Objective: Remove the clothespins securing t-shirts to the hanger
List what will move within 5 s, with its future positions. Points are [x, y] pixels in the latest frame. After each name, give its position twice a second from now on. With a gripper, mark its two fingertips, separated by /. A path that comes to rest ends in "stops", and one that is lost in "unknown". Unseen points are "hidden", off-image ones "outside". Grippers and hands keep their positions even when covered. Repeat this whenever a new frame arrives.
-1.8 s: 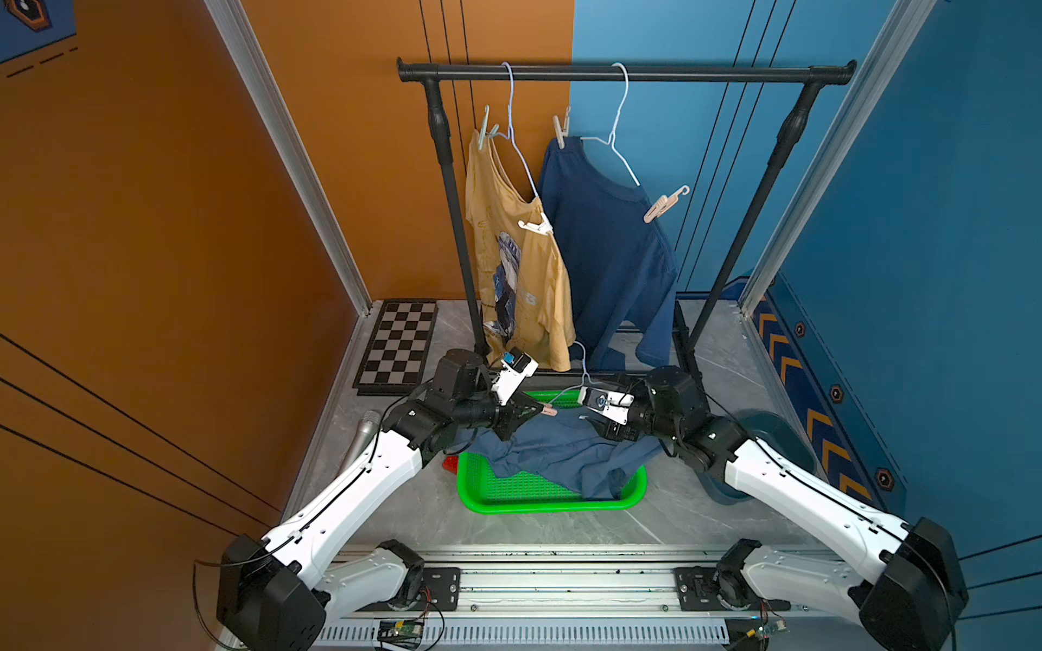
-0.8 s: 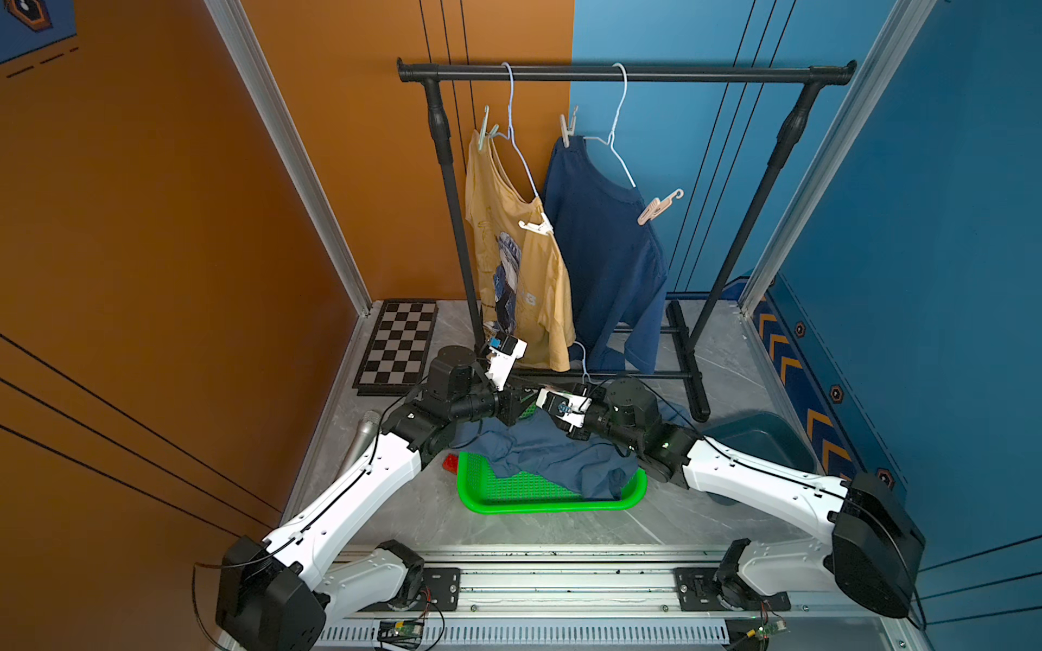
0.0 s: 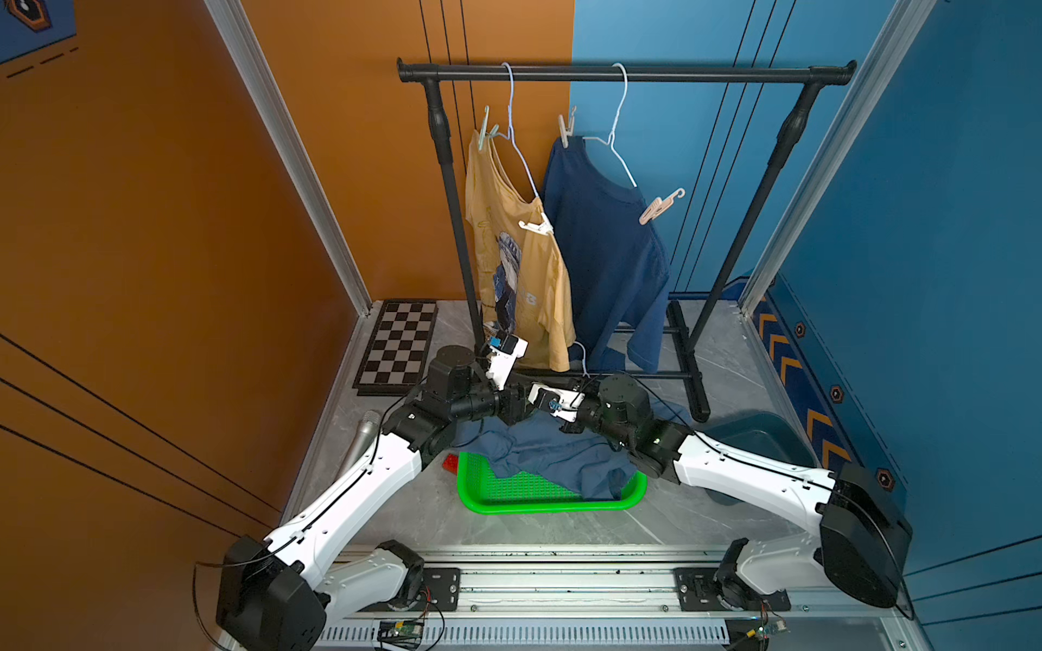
pink clothespin: [534, 394] hidden hidden hidden hidden hidden hidden hidden [716, 470] stops
robot's left gripper: [537, 382]/[550, 391] [536, 374]/[553, 387] [576, 379]/[594, 400] [625, 394]/[641, 421] [663, 411]/[677, 440] [687, 438]/[700, 469] [688, 447]/[701, 477] [688, 447]/[701, 475] [687, 449]/[700, 476] [685, 446]/[699, 473] [676, 427]/[691, 455]
robot's right gripper: [542, 389]/[544, 382] [566, 380]/[569, 373] [628, 377]/[632, 371] [688, 406]/[694, 401] [722, 425]/[728, 422] [733, 445]/[739, 442] [732, 467]/[737, 463] [721, 477]/[726, 473] [719, 479]/[725, 474] [721, 473]/[730, 466] [716, 432]/[737, 422]

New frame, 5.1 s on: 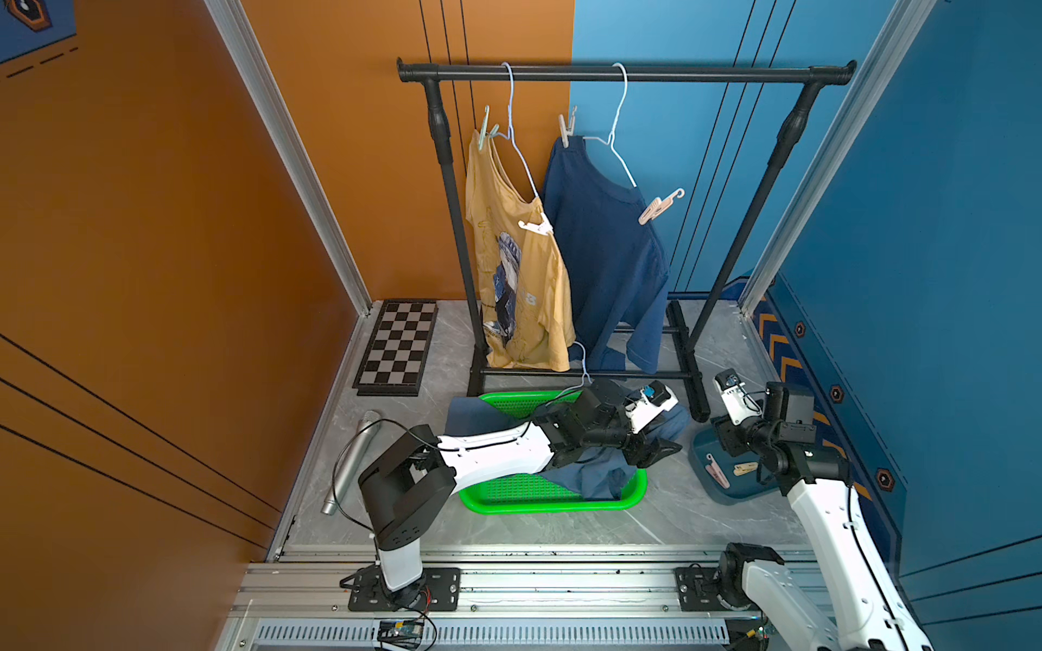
robot's left gripper: [665, 420]/[680, 448] [602, 398]/[620, 421] [566, 400]/[586, 423] [536, 406]/[559, 428] [525, 405]/[548, 424] [519, 404]/[542, 423] [517, 403]/[541, 422] [513, 404]/[537, 425] [496, 402]/[522, 427] [468, 390]/[496, 413] [478, 393]/[485, 400]
robot's right gripper: [713, 422]/[739, 410] [680, 414]/[704, 396] [619, 426]/[633, 401] [595, 401]/[607, 377] [580, 391]/[592, 370] [572, 394]/[579, 379] [575, 385]/[577, 382] [578, 399]/[579, 398] [590, 400]/[591, 398] [591, 389]/[592, 386] [593, 390]/[594, 388]

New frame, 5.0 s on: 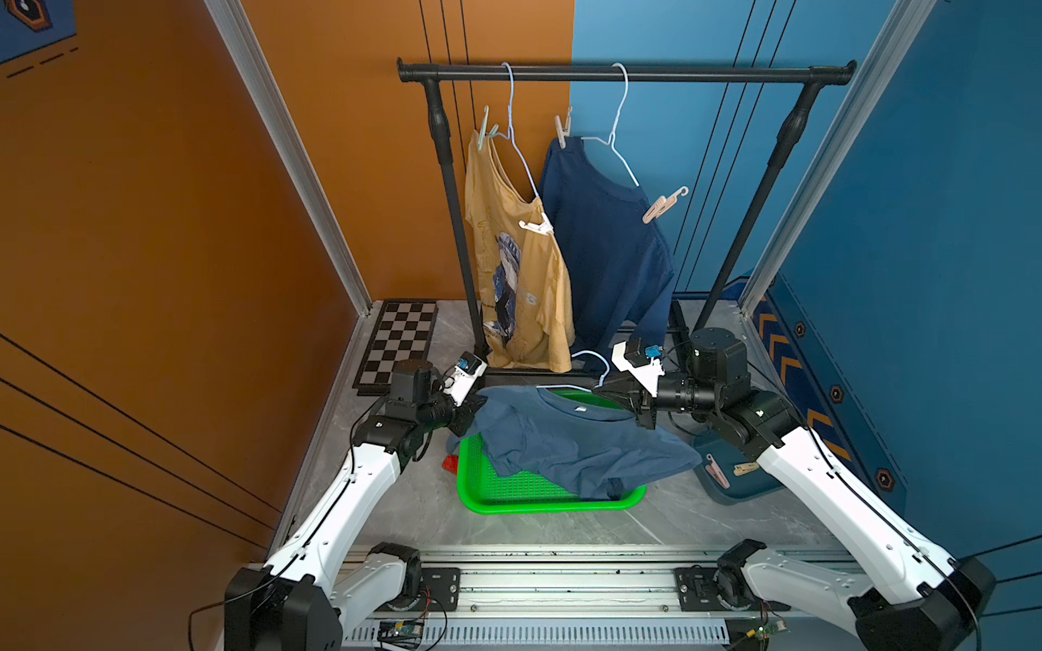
slate blue t-shirt: [573, 439] [571, 435] [563, 434] [554, 433] [545, 434] [552, 441] [560, 445] stops
pale blue wire hanger: [584, 399] [589, 394] [568, 379] [546, 364] [519, 335] [528, 309] [557, 299] [570, 321] [595, 344] [609, 376] [618, 395]
robot's left gripper: [478, 393]/[485, 400] [472, 385]/[473, 385] [456, 379]/[457, 379] [465, 372]/[466, 372] [476, 374]/[477, 375] [516, 389]/[517, 390] [560, 395]/[561, 396] [529, 439]/[530, 440] [535, 455]/[536, 456] [509, 427]/[538, 445] [513, 393]/[540, 428]
robot's right gripper: [593, 390]/[594, 388] [605, 385]/[606, 382] [631, 378]/[632, 376] [588, 369]/[589, 367] [544, 336]/[545, 334] [549, 315]/[550, 313] [594, 305]/[596, 303] [597, 331]/[598, 329] [626, 348]/[627, 346] [637, 378]/[639, 377] [643, 394]/[644, 392]

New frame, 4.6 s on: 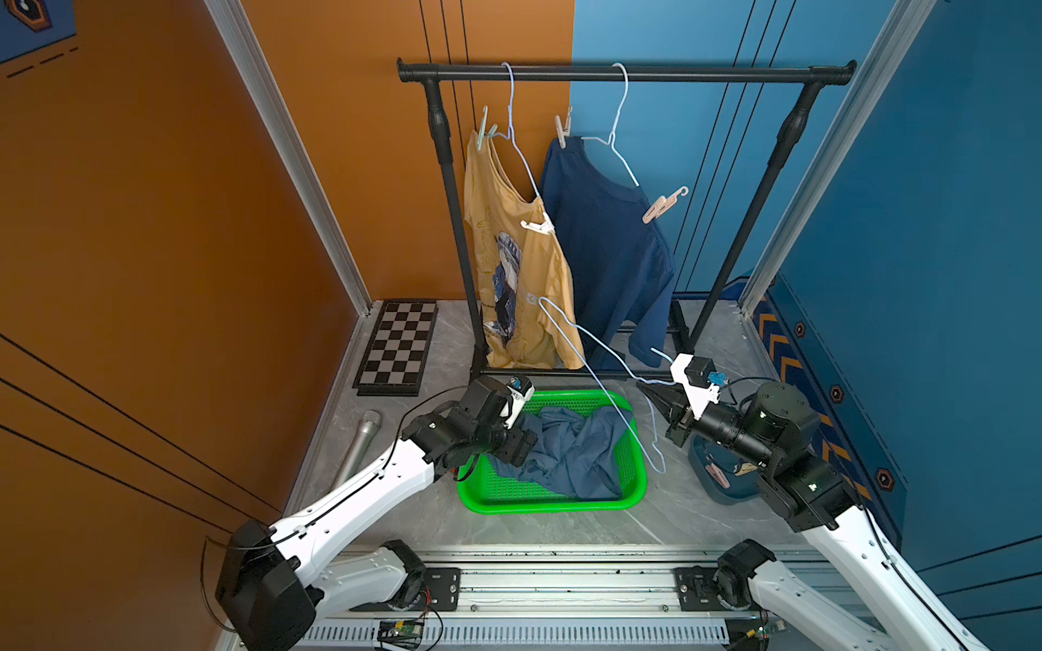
pale blue wire hanger: [611, 382] [620, 398] [630, 413] [627, 412] [622, 410] [635, 417] [630, 409] [614, 397] [609, 394] stops
robot's left gripper: [505, 421]/[535, 441] [522, 388]/[546, 428] [603, 386]/[607, 422] [604, 353]/[610, 377] [606, 351]/[610, 369] [609, 366]/[609, 368] [600, 362]/[600, 364] [577, 356]/[578, 358] [571, 358]/[572, 360] stops
robot's right gripper: [638, 383]/[639, 381] [646, 395]/[647, 394] [651, 402]/[652, 401] [647, 398]/[649, 396] [639, 394]/[640, 392] [637, 390]/[638, 389] [636, 411]/[650, 395] [660, 423]/[674, 406] [659, 427]/[672, 410] [660, 430]/[671, 417] [661, 428]/[669, 419]

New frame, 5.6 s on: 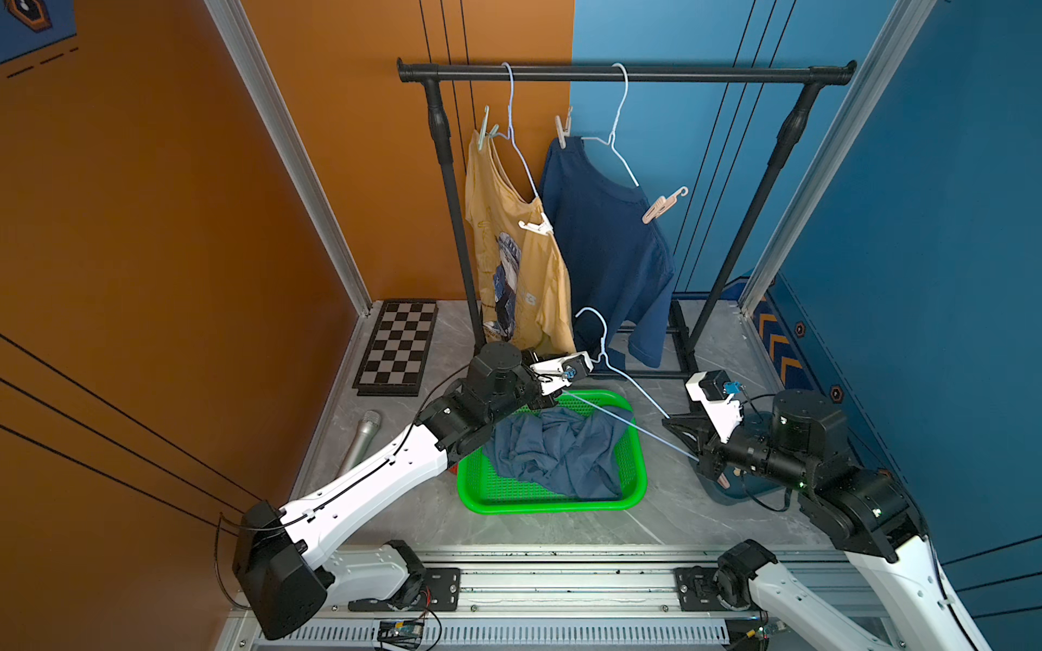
pale blue wire hanger: [606, 384] [628, 384] [673, 382] [709, 383] [739, 352] [750, 294] [758, 219] [760, 163] [747, 155] [744, 161] [756, 165]
robot's left gripper: [565, 354]/[569, 362] [561, 343]/[574, 370] [570, 343]/[583, 372] [611, 342]/[624, 373] [646, 319]/[662, 353] [675, 270]/[699, 303] [698, 231]/[728, 262] [703, 213]/[736, 242] [702, 214]/[735, 243] [695, 204]/[729, 231] [692, 206]/[727, 233]
robot's right gripper: [663, 421]/[664, 420] [679, 422]/[680, 421] [725, 427]/[727, 426] [765, 435]/[766, 434] [777, 418]/[779, 417] [779, 351]/[782, 351] [791, 281]/[793, 281] [790, 222]/[792, 222] [768, 212]/[770, 212] [762, 220]/[771, 220] [763, 229]/[795, 228]

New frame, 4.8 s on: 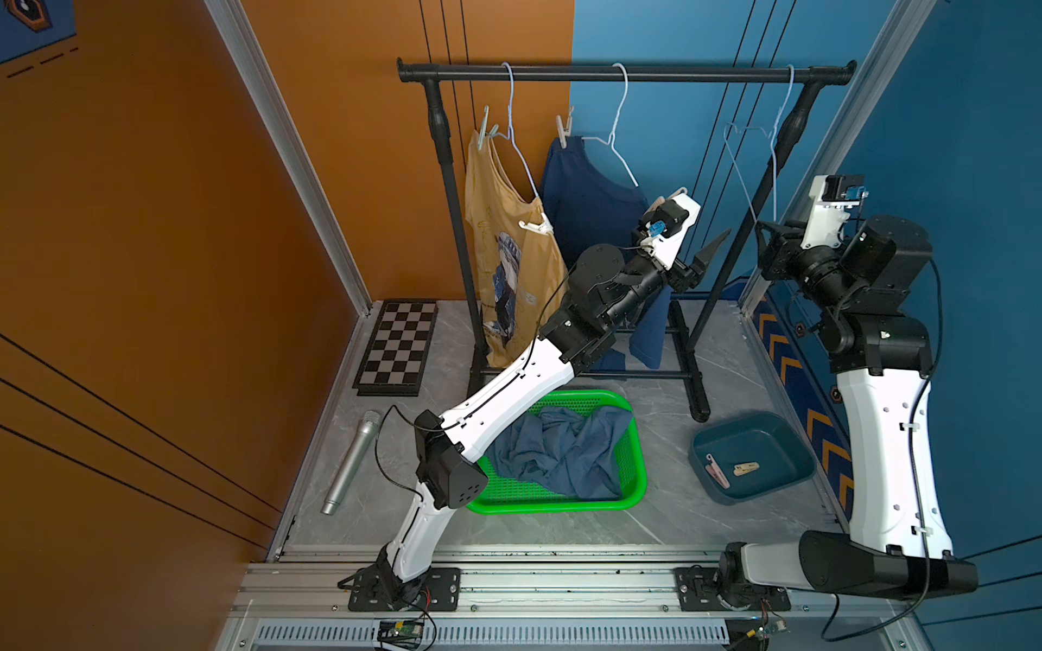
pale blue wire hanger: [759, 163] [751, 170] [735, 178] [739, 178] [753, 172] stops
navy t-shirt: [604, 260] [604, 260] [604, 260] [604, 260] [604, 260] [607, 259] [609, 257] [609, 256] [612, 241] [632, 257] [651, 266]
white wire hanger: [612, 153] [612, 153] [612, 153] [612, 153] [612, 153] [612, 153] [612, 151] [614, 150] [622, 129] [645, 147] [677, 155]
peach clothespin: [663, 205] [663, 205] [663, 205] [663, 205] [663, 205] [664, 205] [664, 203] [664, 202] [676, 189] [709, 214] [755, 236]
pale beige clothespin: [565, 127] [565, 127] [565, 127] [565, 127] [565, 127] [565, 127] [565, 127] [565, 127] [568, 101] [584, 113] [599, 108]
robot's left gripper: [694, 202]/[729, 229] [680, 211]/[716, 241] [629, 220]/[667, 249] [567, 223]/[606, 246] [568, 224]/[606, 247] [569, 212]/[608, 235] [553, 173]/[596, 193] [542, 164]/[585, 181] [543, 164]/[585, 181] [535, 180]/[577, 197] [531, 243]/[572, 267]
robot's right gripper: [759, 224]/[785, 223] [775, 247]/[817, 244] [704, 267]/[745, 251] [652, 258]/[684, 242] [649, 237]/[671, 228] [651, 227]/[654, 226] [651, 225]/[652, 225] [652, 224]/[653, 224] [663, 211]/[664, 210] [689, 234]/[690, 233] [727, 263]/[728, 263]

